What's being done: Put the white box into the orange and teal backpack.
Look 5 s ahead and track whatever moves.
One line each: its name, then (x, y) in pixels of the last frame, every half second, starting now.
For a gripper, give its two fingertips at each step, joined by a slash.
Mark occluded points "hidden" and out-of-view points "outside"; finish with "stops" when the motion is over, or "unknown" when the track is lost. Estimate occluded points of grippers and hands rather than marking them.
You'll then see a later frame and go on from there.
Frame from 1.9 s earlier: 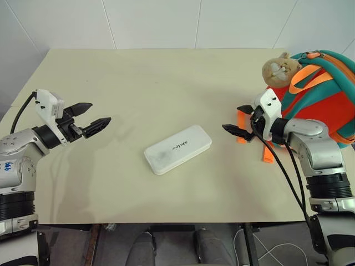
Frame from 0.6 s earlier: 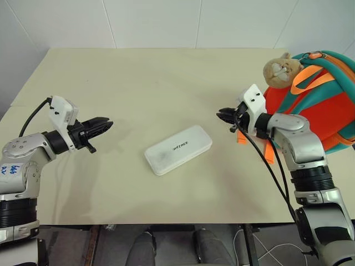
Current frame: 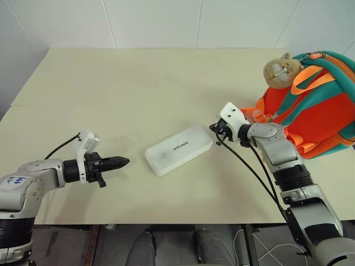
white box: (178, 150) (178, 150) (179, 152) (179, 158) (179, 165) (183, 173) stops
left gripper: (129, 160)/(130, 161) (145, 165)/(146, 166) (146, 161)/(146, 163) (144, 160)/(145, 162) (143, 160)/(143, 162) (143, 164)/(144, 166) (135, 150)/(139, 153) (132, 147)/(141, 152) (138, 166)/(145, 168) (148, 173)/(154, 168) (158, 169)/(164, 163)
right gripper: (210, 126)/(209, 127) (207, 129)/(206, 130) (209, 135)/(208, 136) (212, 147)/(211, 149) (216, 161)/(215, 163) (222, 166)/(221, 169) (233, 154)/(231, 163) (236, 144)/(230, 163) (233, 142)/(226, 163) (229, 142)/(223, 163) (225, 142)/(220, 163)

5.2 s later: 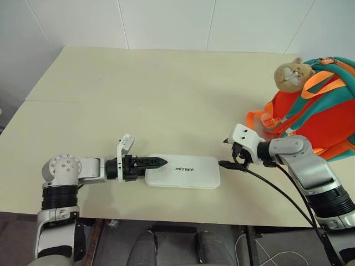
white box: (183, 171) (183, 169) (179, 166) (181, 147) (179, 135) (155, 106) (131, 88) (122, 82) (125, 83) (127, 85) (152, 90)
orange and teal backpack: (315, 104) (315, 104) (315, 104) (318, 108) (317, 108) (308, 104) (263, 104) (233, 107) (231, 112) (230, 117) (229, 116)
tan plush zipper charm: (284, 73) (284, 73) (284, 73) (292, 75) (292, 73) (281, 62) (226, 72) (191, 83) (192, 98) (192, 113) (191, 114)
left gripper: (161, 168)/(168, 162) (162, 166)/(165, 162) (158, 163)/(161, 160) (161, 145)/(164, 141) (158, 135)/(161, 131) (134, 109)/(138, 104) (112, 92)/(115, 86) (102, 86)/(105, 81) (99, 86)/(104, 85) (97, 86)/(102, 88) (121, 86)/(128, 93)
right gripper: (223, 142)/(218, 162) (226, 139)/(219, 160) (256, 134)/(242, 152) (307, 124)/(283, 139) (286, 98)/(280, 99) (272, 86)/(269, 88) (228, 86)/(225, 88) (206, 98)/(203, 100) (211, 116)/(208, 118) (215, 134)/(213, 136) (214, 135)/(212, 136)

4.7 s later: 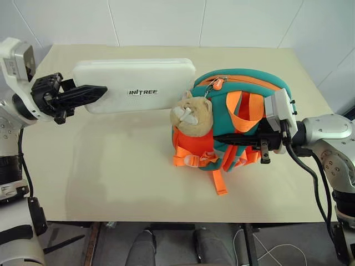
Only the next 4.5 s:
white box: (134, 85) (164, 94) (199, 104) hidden hidden hidden hidden hidden hidden hidden
orange and teal backpack: (230, 117) (229, 115) (228, 112) (227, 113) (226, 113) (226, 114) (226, 116) (226, 117) (224, 118) (221, 118)
tan plush zipper charm: (191, 115) (190, 114) (188, 112) (187, 112) (187, 112) (189, 113) (178, 97) (167, 80) (158, 101) (151, 130)
left gripper: (100, 85)/(108, 89) (135, 87)/(142, 96) (175, 93)/(182, 106) (175, 93)/(183, 111) (175, 92)/(183, 116) (179, 95)/(189, 122) (169, 83)/(176, 100) (159, 70)/(164, 78) (151, 93)/(155, 99) (146, 124)/(149, 129)
right gripper: (215, 136)/(213, 138) (214, 134)/(212, 135) (213, 131)/(211, 132) (211, 131)/(209, 132) (209, 131)/(207, 132) (208, 131)/(206, 132) (208, 136)/(206, 137) (207, 141)/(205, 141) (210, 142)/(208, 143) (214, 140)/(212, 142)

